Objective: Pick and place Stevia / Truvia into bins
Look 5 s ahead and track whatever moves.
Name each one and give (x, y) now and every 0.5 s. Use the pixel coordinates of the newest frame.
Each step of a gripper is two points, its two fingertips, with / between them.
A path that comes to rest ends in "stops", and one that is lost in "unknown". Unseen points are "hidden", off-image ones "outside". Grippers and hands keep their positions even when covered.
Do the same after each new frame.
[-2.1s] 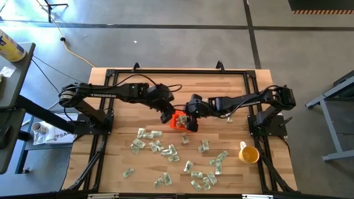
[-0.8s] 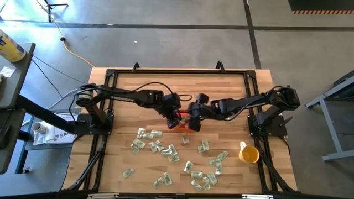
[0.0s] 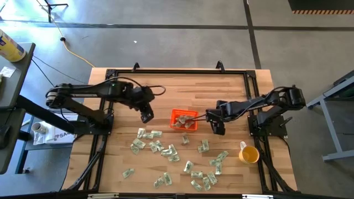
robot's right gripper: (216, 122)/(217, 115) (214, 118)/(215, 111) (217, 117)/(219, 113) (210, 121)/(210, 121) (186, 115)/(186, 115) (188, 114)/(191, 110) (222, 111)/(226, 107) (227, 113)/(232, 110) (228, 114)/(232, 112) (223, 116)/(223, 116) (227, 115)/(229, 114)

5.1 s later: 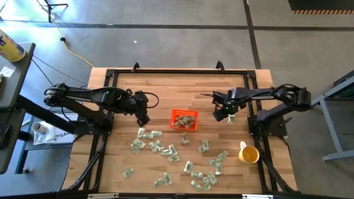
robot's right gripper: (225, 115)/(229, 113) (231, 114)/(235, 109) (234, 119)/(237, 115) (234, 118)/(237, 113) (233, 117)/(235, 115) (233, 117)/(234, 116) (232, 116)/(233, 116) (230, 117)/(230, 117) (234, 116)/(236, 114) (231, 117)/(236, 113) (233, 115)/(234, 114)

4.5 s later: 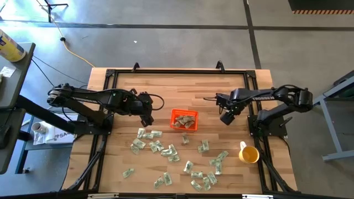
green sweetener packet: hidden hidden hidden hidden (230, 120) (222, 125) (220, 125) stops
robot's right gripper: (231, 117)/(236, 113) (233, 115)/(234, 114) (233, 116)/(233, 116) (231, 117)/(234, 114) (230, 117)/(235, 113) (219, 122)/(223, 120) (221, 117)/(226, 115) (226, 107)/(232, 105) (226, 106)/(232, 106) (226, 108)/(228, 108) (204, 106)/(204, 106)

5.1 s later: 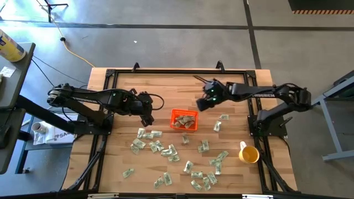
green sweetener packet: (223, 117) (223, 117) (223, 117) (223, 117) (224, 117) hidden hidden (185, 119) stops
robot's right gripper: (197, 107)/(198, 107) (184, 120)/(186, 118) (211, 117)/(217, 110) (221, 120)/(225, 114) (223, 119)/(226, 116) (206, 113)/(206, 113) (184, 116)/(185, 115) (192, 119)/(196, 112) (218, 125)/(218, 117) (218, 126)/(216, 118) (216, 127)/(215, 123)

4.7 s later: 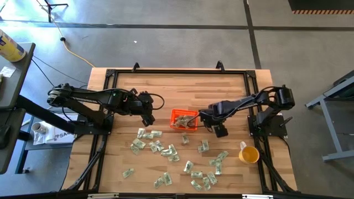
green sweetener packet: (148, 136) (148, 136) (148, 136) (148, 136) (148, 136) (148, 136) (148, 136) (150, 134) (161, 124) (173, 118) (182, 119)
robot's left gripper: (148, 103)/(152, 110) (148, 103)/(152, 110) (148, 102)/(153, 110) (147, 108)/(151, 116) (151, 116)/(153, 124) (157, 125)/(158, 132) (156, 129)/(156, 137) (158, 128)/(158, 131) (163, 119)/(163, 120) (175, 116)/(175, 117) (181, 115)/(181, 120)
robot's right gripper: (216, 128)/(214, 120) (216, 126)/(216, 125) (196, 115)/(196, 114) (186, 120)/(187, 116) (196, 112)/(199, 105) (203, 109)/(207, 101) (204, 104)/(208, 96) (204, 104)/(208, 96) (205, 106)/(209, 99) (208, 109)/(211, 102) (211, 113)/(215, 107)

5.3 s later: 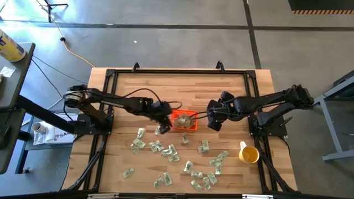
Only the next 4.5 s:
green sweetener packet: (158, 130) hidden hidden hidden (183, 117) (186, 120) stops
green sweetener packet: (205, 145) (205, 145) (205, 145) (205, 145) (205, 145) (205, 145) (205, 145) (205, 145) hidden (205, 137)
green sweetener packet: (203, 149) (203, 149) (203, 149) (203, 149) (203, 149) (203, 149) (203, 149) (203, 148) (202, 145) (204, 141)
robot's left gripper: (168, 118)/(171, 125) (154, 126)/(160, 131) (155, 128)/(159, 132) (165, 117)/(166, 118) (181, 119)/(182, 121) (183, 119)/(185, 123) (169, 124)/(170, 129) (161, 127)/(163, 131) stops
robot's right gripper: (212, 113)/(215, 106) (208, 103)/(212, 96) (209, 101)/(213, 94) (214, 108)/(216, 102) (217, 130)/(219, 123) (218, 147)/(216, 140) (210, 147)/(207, 141) (207, 148)/(203, 143) (205, 145)/(202, 139) (206, 138)/(206, 137)

